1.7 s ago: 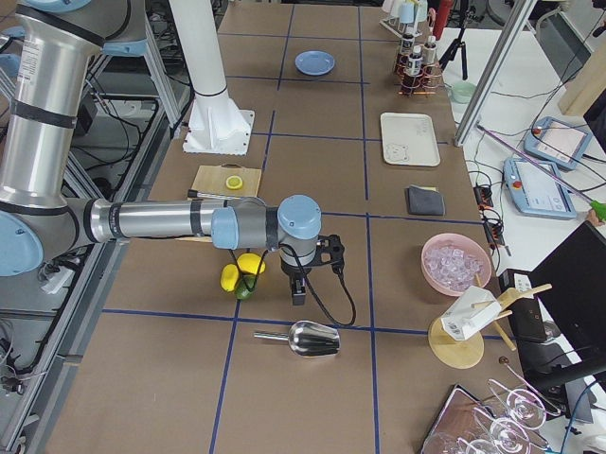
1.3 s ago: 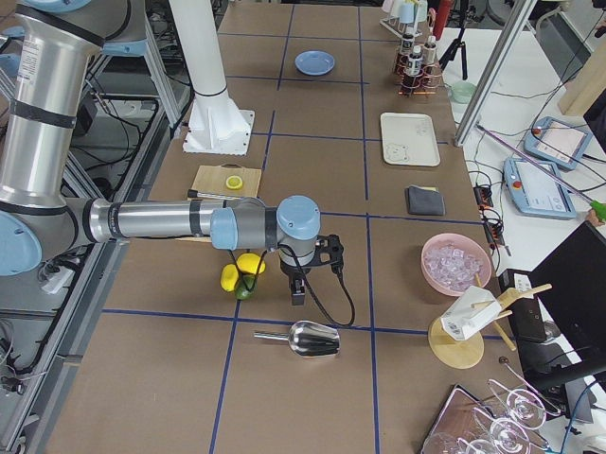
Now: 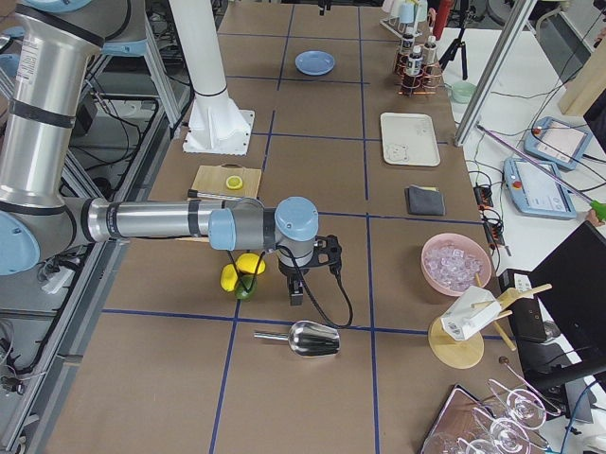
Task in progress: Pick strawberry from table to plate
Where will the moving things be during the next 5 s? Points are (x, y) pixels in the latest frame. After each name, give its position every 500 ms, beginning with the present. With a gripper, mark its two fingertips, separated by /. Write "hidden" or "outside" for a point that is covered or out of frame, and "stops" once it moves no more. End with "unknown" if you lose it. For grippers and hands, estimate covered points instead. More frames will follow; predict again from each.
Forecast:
blue plate: (314, 63) (314, 63) (314, 63) (314, 64) (313, 64) (313, 86) (312, 108) (310, 125) (311, 132) stops
robot's left gripper: (325, 15)/(319, 20) (322, 35)/(317, 39) (319, 52)/(314, 56) (318, 55)/(314, 59) (316, 58)/(316, 59) (321, 63)/(321, 64) (307, 101)/(308, 101) (303, 118)/(303, 118) (307, 121)/(307, 122) stops
robot's right gripper: (292, 268)/(295, 299) (291, 268)/(294, 300) (291, 269)/(293, 300) (291, 268)/(293, 300) (291, 268)/(294, 299) (292, 262)/(295, 293) (296, 254)/(300, 285) (296, 253)/(300, 284) (295, 254)/(300, 285) (295, 254)/(298, 285) (294, 251)/(297, 280)

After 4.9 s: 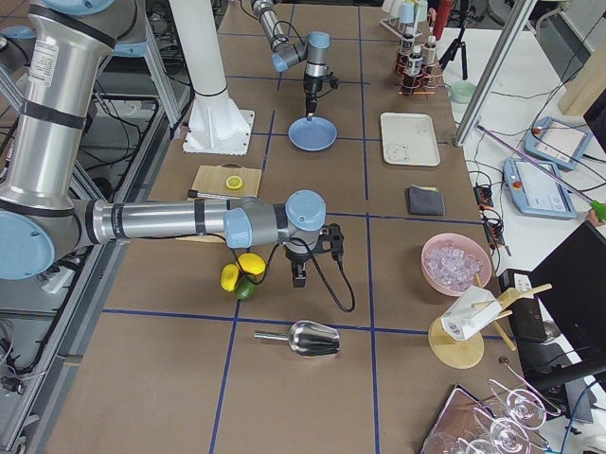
red strawberry: hidden hidden hidden (314, 251) (314, 251) (314, 251) (314, 251) (315, 235) (316, 186) (317, 146) (319, 127)
robot's left gripper: (306, 121)/(307, 123) (306, 116)/(308, 120) (306, 111)/(308, 115) (306, 111)/(308, 115) (306, 111)/(308, 115) (306, 111)/(308, 115) (306, 110)/(308, 114) (306, 109)/(308, 113) (309, 96)/(311, 98) (318, 73)/(318, 75) (324, 62)/(322, 65)
robot's right gripper: (294, 251)/(296, 281) (302, 249)/(304, 276) (317, 236)/(319, 260) (316, 235)/(320, 258) (316, 239)/(319, 261) (315, 244)/(317, 262) (314, 246)/(316, 261) (316, 239)/(317, 247) (323, 185)/(322, 192) (315, 131)/(313, 137) (321, 122)/(318, 127)

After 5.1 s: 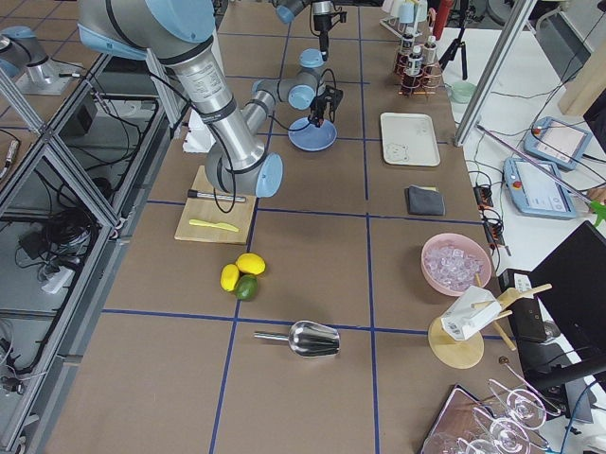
red strawberry: (319, 124) (314, 130) (312, 133) (312, 133) (312, 133) hidden (312, 133) stops
robot's left gripper: (324, 61)/(323, 64) (325, 60)/(324, 63) (325, 60)/(324, 63) (325, 60)/(324, 63) (325, 60)/(324, 63) (326, 56)/(323, 60) (329, 38)/(323, 44) (330, 11)/(322, 18) outside stops
robot's right gripper: (320, 123)/(318, 128) (316, 131)/(313, 136) (313, 133)/(310, 138) (313, 135)/(310, 140) (315, 129)/(309, 140) (318, 130)/(311, 146) (324, 175)/(323, 195) (331, 229)/(336, 256) (315, 265)/(323, 295) stops

